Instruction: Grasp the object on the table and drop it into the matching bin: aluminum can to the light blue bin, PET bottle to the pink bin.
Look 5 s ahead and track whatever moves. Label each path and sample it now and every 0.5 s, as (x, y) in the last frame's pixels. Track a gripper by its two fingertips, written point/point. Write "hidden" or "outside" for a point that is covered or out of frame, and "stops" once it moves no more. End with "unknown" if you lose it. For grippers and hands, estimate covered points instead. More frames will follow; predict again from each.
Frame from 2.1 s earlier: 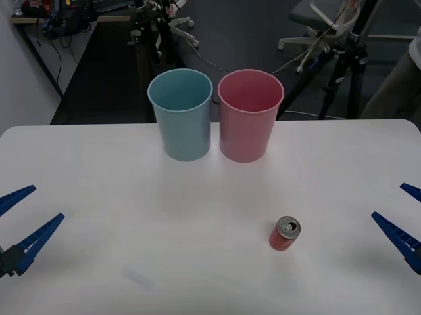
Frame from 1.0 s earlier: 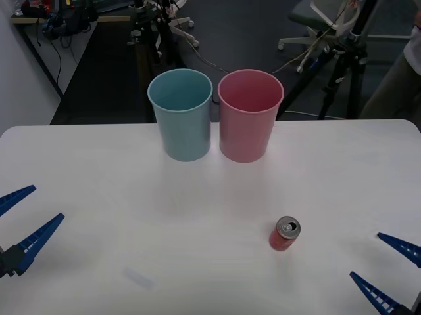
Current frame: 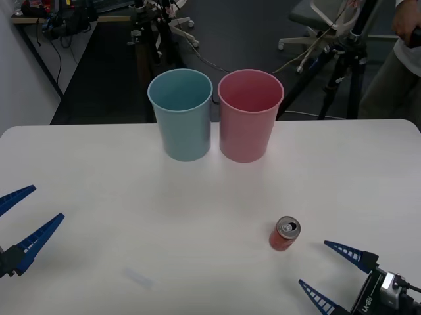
red aluminum can: (285, 233) (285, 233) (285, 233) (285, 233) (283, 233) (280, 229) (281, 212) (279, 190) (265, 150) (251, 110) (232, 79)
robot's right gripper: (303, 279)/(326, 244) (284, 263)/(309, 231) (271, 252)/(297, 223) (260, 243)/(286, 215) (261, 236)/(278, 218) (269, 228)/(271, 226) (270, 212)/(272, 210) (267, 181)/(270, 179) (259, 142)/(261, 140) (242, 100)/(245, 99) (215, 56)/(218, 56)

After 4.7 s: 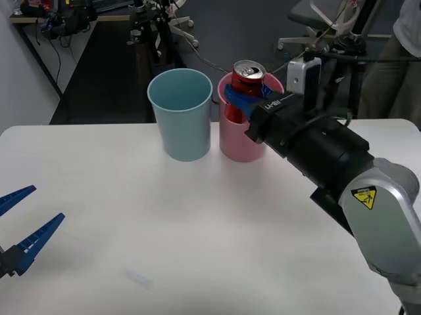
red aluminum can: (245, 91) (221, 69) (198, 46) (187, 43) hidden hidden hidden hidden hidden hidden hidden
robot's right gripper: (230, 79)/(233, 78) (206, 46)/(209, 45) (187, 33)/(190, 32) (174, 33)/(177, 32) (168, 33)/(180, 30) (152, 36)/(193, 27) (151, 38)/(192, 29) (168, 54)/(207, 41) (217, 98)/(251, 75) (285, 148)/(316, 119) (338, 192)/(372, 164)

